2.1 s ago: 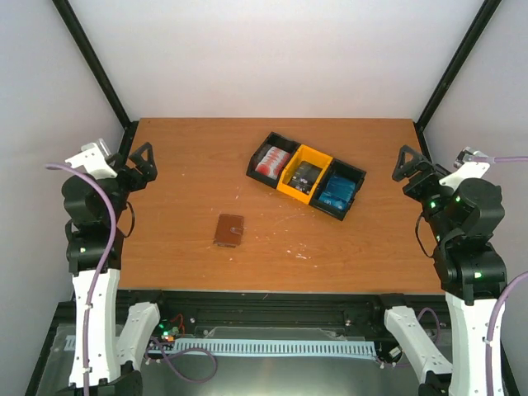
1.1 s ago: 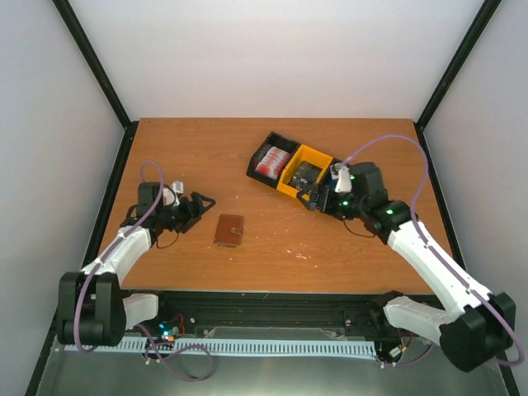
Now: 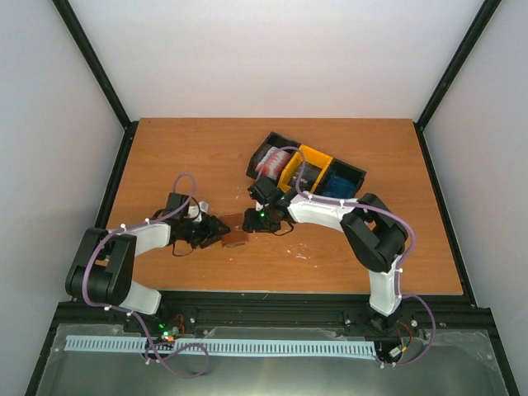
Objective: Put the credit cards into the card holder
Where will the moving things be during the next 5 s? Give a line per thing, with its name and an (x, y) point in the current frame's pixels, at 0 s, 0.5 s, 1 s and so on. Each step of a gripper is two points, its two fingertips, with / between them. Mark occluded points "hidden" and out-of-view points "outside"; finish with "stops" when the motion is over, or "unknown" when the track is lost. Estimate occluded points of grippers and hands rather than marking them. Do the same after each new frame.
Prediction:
brown leather card holder: (233, 229) (234, 229) (235, 227) (234, 217) (234, 218) (235, 221) (235, 220) (235, 218) (235, 218) (235, 218) (245, 218)
robot's left gripper: (221, 237)/(229, 230) (222, 236)/(230, 229) (229, 234)/(232, 230) (231, 221)/(232, 220) (232, 221)/(234, 220) (232, 223)/(233, 222) (230, 222)/(231, 221) (231, 221)/(232, 220) (231, 220)/(232, 220) (232, 220)/(233, 220) (226, 224)/(237, 218)
robot's right gripper: (244, 228)/(256, 228) (241, 229)/(248, 229) (242, 230)/(246, 230) (249, 223)/(262, 223) (237, 218)/(251, 217) (238, 216)/(251, 215) (267, 219)/(277, 217) (239, 207)/(255, 205) (253, 218)/(265, 217) (249, 223)/(258, 222) (254, 219)/(255, 219)

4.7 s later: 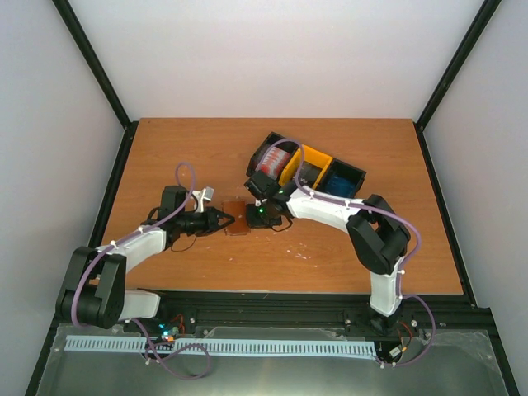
brown leather card holder: (236, 218) (250, 218) (252, 220) (264, 223) (270, 223) (269, 223) (268, 224) (267, 224) (267, 224) (265, 223) (262, 223)
robot's left gripper: (232, 220)/(233, 219) (223, 227)/(238, 218) (225, 232)/(240, 222) (226, 223)/(240, 215) (235, 222)/(248, 213) (252, 220)/(269, 215) (248, 226)/(269, 220) (250, 225)/(270, 221) (249, 226)/(270, 222) (249, 226)/(267, 223) (248, 228)/(259, 227)
robot's right gripper: (252, 223)/(254, 223) (259, 222)/(259, 222) (266, 226)/(267, 226) (290, 234)/(291, 234) (287, 227)/(288, 227) (284, 224)/(284, 224) (282, 224)/(282, 224) (280, 223)/(281, 223) (283, 225)/(283, 225) (283, 225)/(284, 225) (286, 222)/(295, 221)

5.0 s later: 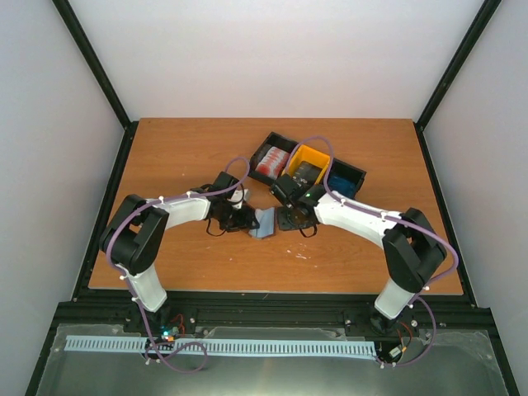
brown leather card holder: (262, 223) (262, 223) (262, 223) (260, 224) (251, 228) (251, 229) (252, 229) (252, 227) stops
robot's left gripper: (248, 228)/(259, 227) (249, 229)/(259, 227) (247, 230)/(259, 228) (231, 223)/(248, 218) (201, 220)/(215, 208) (220, 230)/(228, 220) (233, 222)/(238, 216) (230, 225)/(235, 220) (228, 222)/(235, 218) (231, 214)/(238, 209) (233, 210)/(237, 207)
robot's right gripper: (286, 222)/(295, 221) (267, 215)/(269, 215) (263, 228)/(265, 228) (250, 229)/(267, 228) (244, 235)/(266, 227) (244, 235)/(267, 226) (247, 233)/(266, 226) (248, 231)/(267, 226) (252, 219)/(268, 217) (248, 213)/(261, 209) (242, 227)/(248, 225)

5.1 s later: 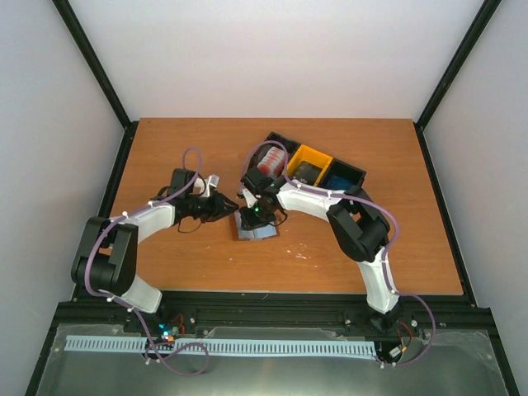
black and yellow three-bin card tray: (306, 176) (306, 176) (306, 176) (306, 176) (306, 176) (298, 177) (295, 177) (295, 177) (295, 180) stops
blue credit card: (339, 190) (339, 190) (339, 190) (339, 190) (337, 194) (328, 199) (324, 201) (323, 202) (319, 205) (315, 208) (311, 210)
robot's left gripper: (235, 210)/(238, 207) (239, 221)/(241, 219) stops
robot's right gripper: (243, 228)/(248, 227) (246, 228)/(249, 227) (271, 195)/(279, 194) (327, 183)/(338, 182) (326, 197)/(337, 196) (308, 202)/(322, 198) (309, 206)/(323, 201) (311, 206)/(320, 203) (309, 207)/(316, 206) (305, 210)/(311, 210) (301, 213)/(307, 213)

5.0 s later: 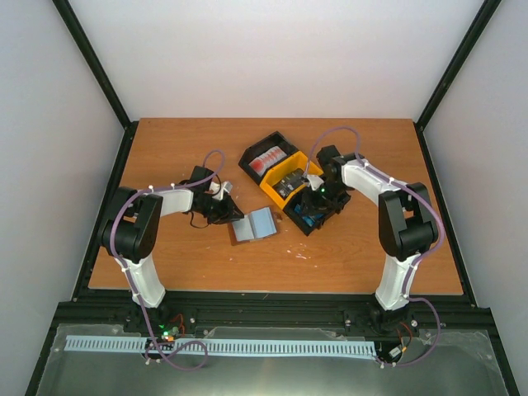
blue credit card: (311, 210) (311, 210) (309, 206) (303, 200) (293, 199) (270, 207) (256, 214) (250, 218) (245, 219) stops
robot's right gripper: (301, 215)/(307, 215) (300, 218)/(305, 217) (307, 209)/(307, 209) (307, 195)/(307, 195) (292, 195)/(292, 195) (273, 203)/(273, 203) (260, 216)/(261, 217) (251, 216)/(251, 216) (247, 218)/(249, 219) (255, 221)/(266, 225) (267, 225)/(279, 225)

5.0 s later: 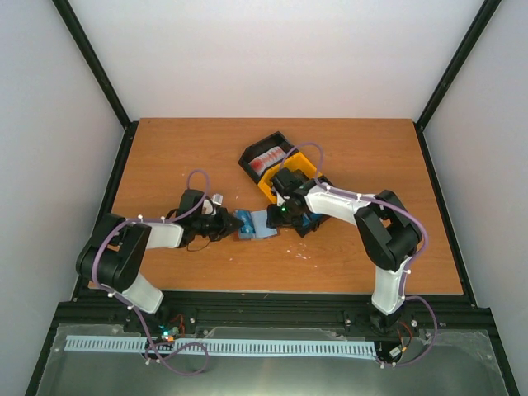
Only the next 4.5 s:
blue credit card: (244, 222) (246, 222) (248, 224) (251, 224) (253, 224) (249, 224) (248, 225) (251, 225) (255, 224) (255, 224)
robot's left gripper: (243, 224)/(243, 224) (244, 224)/(244, 224) (246, 227)/(246, 227) (248, 227)/(248, 227) (251, 227)/(252, 226) (242, 227)/(250, 221) (239, 228)/(244, 225) (244, 227)/(249, 225) (247, 227)/(254, 224) (244, 226)/(248, 224)
robot's right gripper: (267, 225)/(280, 225) (268, 231)/(279, 230) (268, 231)/(279, 230) (267, 231)/(277, 231) (265, 231)/(275, 231) (263, 230)/(273, 230) (260, 230)/(270, 230) (260, 230)/(270, 230) (260, 230)/(271, 229) (263, 225)/(272, 224)

